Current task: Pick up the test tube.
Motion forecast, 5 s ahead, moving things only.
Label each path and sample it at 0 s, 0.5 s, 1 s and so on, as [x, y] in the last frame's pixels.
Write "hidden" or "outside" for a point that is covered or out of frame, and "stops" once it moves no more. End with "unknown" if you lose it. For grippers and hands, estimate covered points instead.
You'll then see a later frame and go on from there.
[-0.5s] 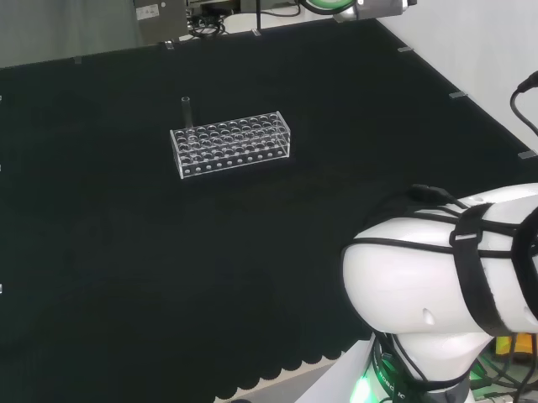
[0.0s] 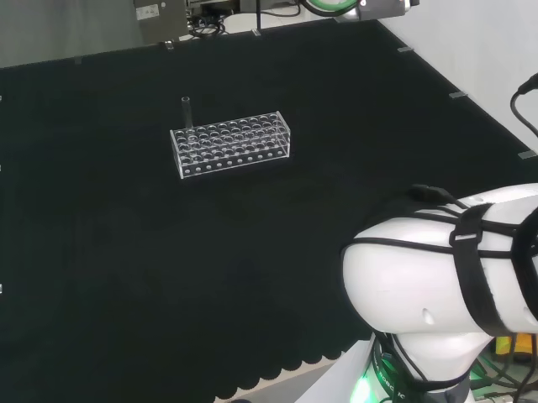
robot's hand: outside outside outside outside [201, 9] [188, 26] [185, 61] [194, 79] [201, 96] [199, 108] [198, 113]

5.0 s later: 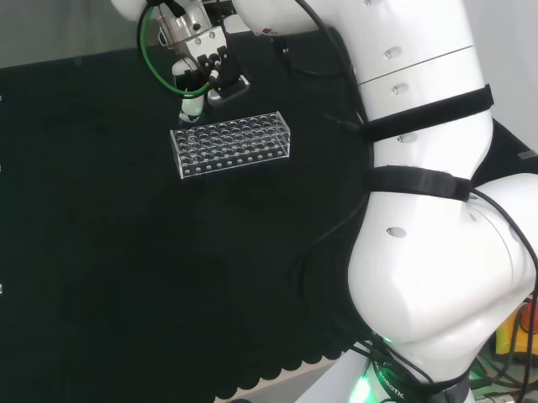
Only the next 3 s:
clear glass test tube: [189, 126] [189, 126] [189, 127] [189, 126] [190, 117] [193, 104] [196, 87]
robot's hand: [198, 113] [187, 114] [183, 113] [186, 115] [185, 104] [188, 93] [190, 74]

